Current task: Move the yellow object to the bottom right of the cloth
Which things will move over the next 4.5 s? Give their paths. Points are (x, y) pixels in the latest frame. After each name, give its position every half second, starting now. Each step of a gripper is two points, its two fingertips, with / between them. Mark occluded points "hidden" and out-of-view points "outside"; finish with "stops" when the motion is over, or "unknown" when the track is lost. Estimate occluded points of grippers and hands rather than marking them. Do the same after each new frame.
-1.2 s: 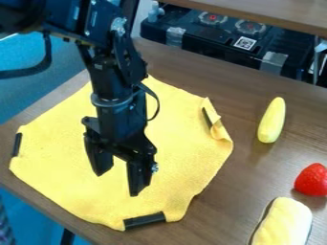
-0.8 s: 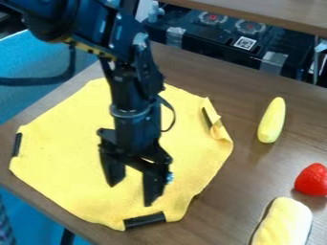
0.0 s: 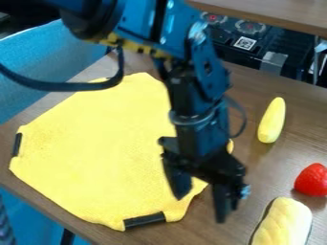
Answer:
yellow striped toy sandwich: (281, 230) (282, 231) (288, 237) (262, 228) (214, 210) (166, 192) (155, 176) (148, 161) (131, 166) (126, 170)
black robot gripper: (183, 195)/(224, 218) (242, 211)/(290, 233) (266, 233)/(309, 242) (248, 229)/(282, 236) (201, 208)/(224, 220) (153, 188)/(166, 205) (147, 171)/(150, 188) (145, 156)/(140, 172) (132, 152)/(128, 174) (128, 144)/(125, 170)

